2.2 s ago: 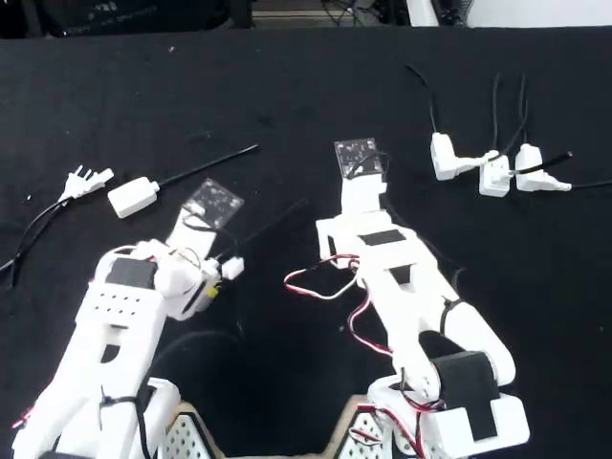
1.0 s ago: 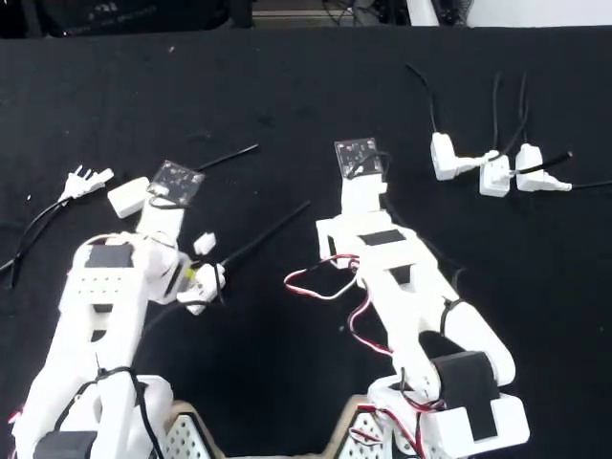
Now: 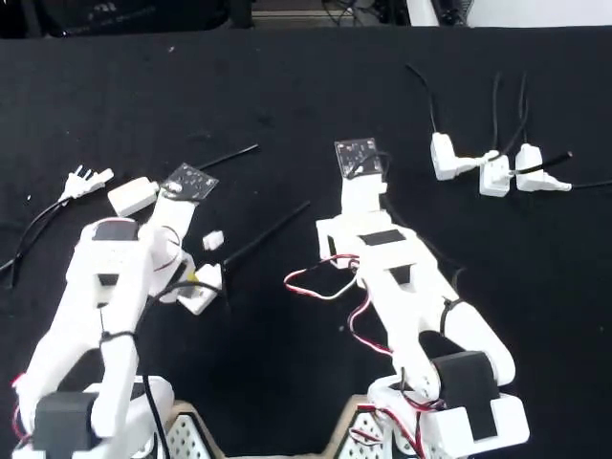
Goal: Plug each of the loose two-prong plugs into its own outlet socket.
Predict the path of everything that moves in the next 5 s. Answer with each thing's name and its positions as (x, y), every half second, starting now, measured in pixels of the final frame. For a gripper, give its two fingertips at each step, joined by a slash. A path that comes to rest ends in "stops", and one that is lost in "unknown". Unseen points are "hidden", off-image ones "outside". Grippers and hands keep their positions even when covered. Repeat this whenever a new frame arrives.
white outlet socket with black cord: (201, 289) (201, 289) (201, 289) (196, 282) (204, 283) (208, 285) (203, 281) (199, 278) (194, 279) (185, 281) (185, 281)
left gripper: (201, 290)/(175, 283) (177, 270)/(155, 270) (198, 279)/(173, 280) (191, 273)/(167, 279) (162, 261)/(140, 261) (194, 277)/(173, 273) (181, 277)/(162, 274) (181, 273)/(165, 276) (183, 274)/(170, 277) (167, 273)/(156, 275) (176, 273)/(164, 279)

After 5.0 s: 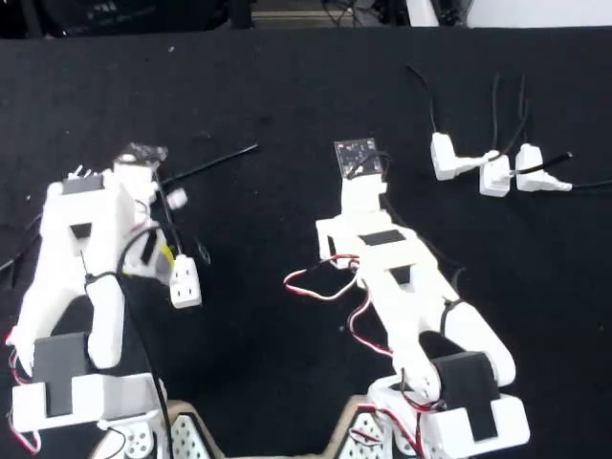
white outlet socket with black cord: (185, 281) (209, 281) (214, 281) (219, 280) (224, 280) (234, 283) (212, 296) (208, 305) (224, 308) (240, 310) (250, 294)
left gripper: (176, 273)/(164, 279) (216, 281)/(194, 281) (213, 277)/(194, 277) (210, 272)/(195, 273) (207, 268)/(195, 270) (217, 267)/(205, 275) (197, 240)/(188, 245) (195, 262)/(186, 268) (211, 289)/(201, 297) (227, 316)/(215, 325) (241, 309)/(232, 320)
right gripper: (346, 254)/(361, 252) (346, 254)/(361, 252) (346, 254)/(361, 252) (346, 254)/(361, 252) (346, 254)/(361, 252) (346, 254)/(361, 252) (346, 254)/(361, 252) (348, 252)/(364, 250) (352, 248)/(367, 247) (356, 245)/(371, 243) (357, 245)/(372, 243)

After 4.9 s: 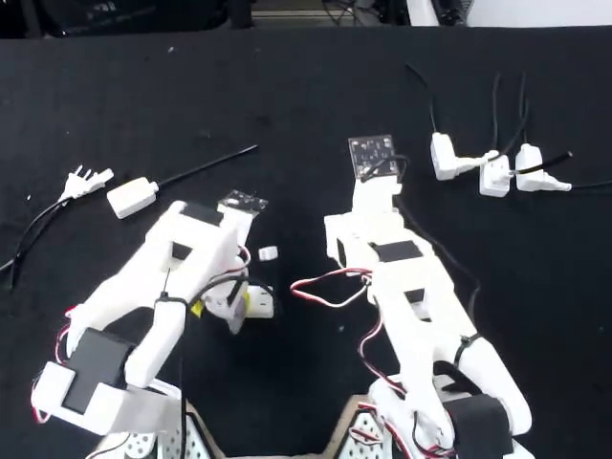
white outlet socket with black cord: (249, 301) (249, 278) (241, 265) (233, 262) (229, 260) stops
white two-prong plug with black cord: (95, 183) (95, 183) (95, 183) (95, 183) (95, 184) (96, 187) (104, 193) stops
left gripper: (243, 320)/(234, 332) (225, 286)/(214, 294) (175, 259)/(160, 261) (105, 215)/(85, 214) (62, 189)/(38, 184) (71, 200)/(48, 191) (84, 207)/(63, 195) (78, 198)/(62, 191) (67, 214)/(53, 206) (137, 224)/(124, 217) (208, 235)/(194, 228)
right gripper: (357, 245)/(372, 243) (357, 245)/(372, 243) (357, 245)/(372, 243) (357, 245)/(372, 244) (357, 246)/(372, 244) (357, 246)/(372, 244) (357, 246)/(372, 244) (357, 246)/(372, 244) (358, 245)/(373, 243) (368, 241)/(384, 241) (379, 237)/(394, 238)

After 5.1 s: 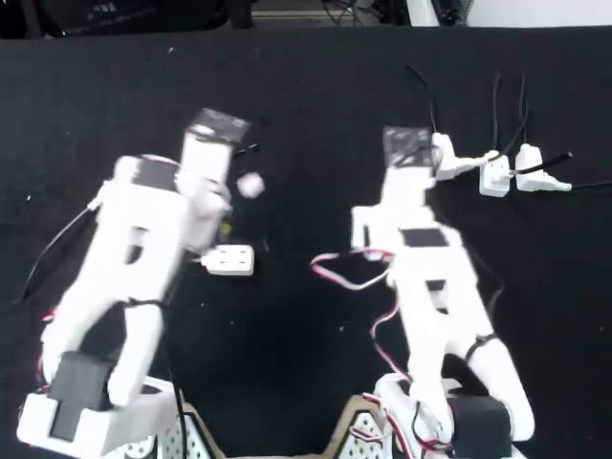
white two-prong plug with black cord: hidden (297, 260) (294, 252) hidden hidden (294, 246) (294, 217) (293, 198) (286, 192) (280, 193) (279, 203)
left gripper: (227, 238)/(212, 230) (285, 259)/(270, 250) (250, 260)/(225, 253) (195, 258)/(169, 260) (196, 260)/(171, 265) stops
right gripper: (382, 236)/(397, 237) (405, 242)/(421, 245) (362, 246)/(381, 247) (291, 252)/(316, 252) (286, 256)/(309, 259) (289, 246)/(304, 248) (292, 222)/(303, 215) (292, 206)/(301, 194) (286, 202)/(297, 190) (278, 202)/(291, 190) (277, 210)/(289, 199)

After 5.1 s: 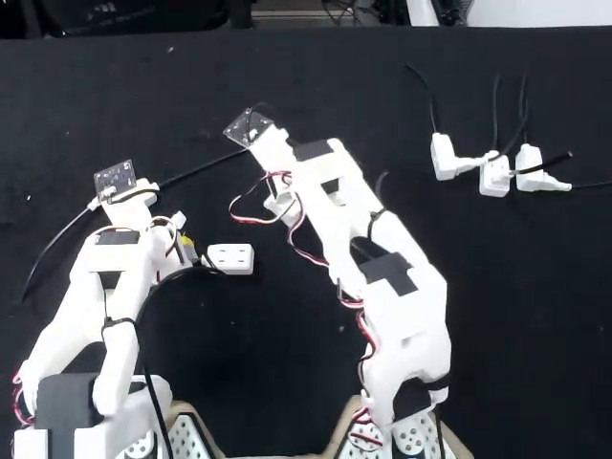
white two-prong plug with black cord: (278, 206) (288, 212) (311, 252) (312, 263) (321, 252) (317, 258) (319, 252) (324, 247) (329, 245) (321, 243) (308, 243)
right gripper: (276, 212)/(289, 201) (286, 220)/(298, 208) (308, 260)/(320, 248) (308, 271)/(322, 259) (317, 260)/(332, 248) (312, 266)/(328, 254) (314, 260)/(329, 248) (321, 255)/(336, 242) (328, 252)/(343, 239) (319, 252)/(333, 239) (306, 253)/(319, 241)

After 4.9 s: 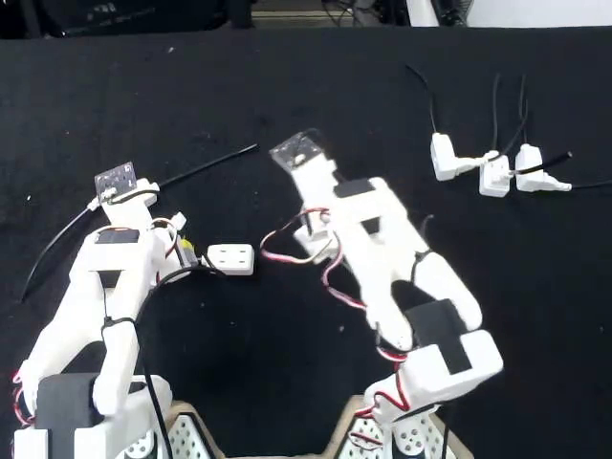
white two-prong plug with black cord: (310, 241) (303, 253) (304, 258) (303, 260) (301, 261) (300, 262) (299, 262) (272, 249) (237, 234) (234, 245) (234, 251)
left gripper: (195, 262)/(171, 267) (195, 262)/(171, 267) (195, 262)/(171, 267) (194, 260)/(174, 268) (194, 260)/(174, 269) (194, 261)/(174, 270) (193, 262)/(174, 271) (203, 236)/(187, 248) (217, 206)/(204, 223) (217, 231)/(204, 246) (216, 239)/(204, 255)
right gripper: (307, 251)/(320, 238) (300, 262)/(313, 251) (301, 267)/(314, 255) (300, 268)/(313, 257) (299, 269)/(311, 258) (297, 271)/(310, 259) (296, 271)/(309, 260) (270, 258)/(282, 247) (236, 244)/(248, 233) (233, 254)/(245, 243) (233, 261)/(245, 250)

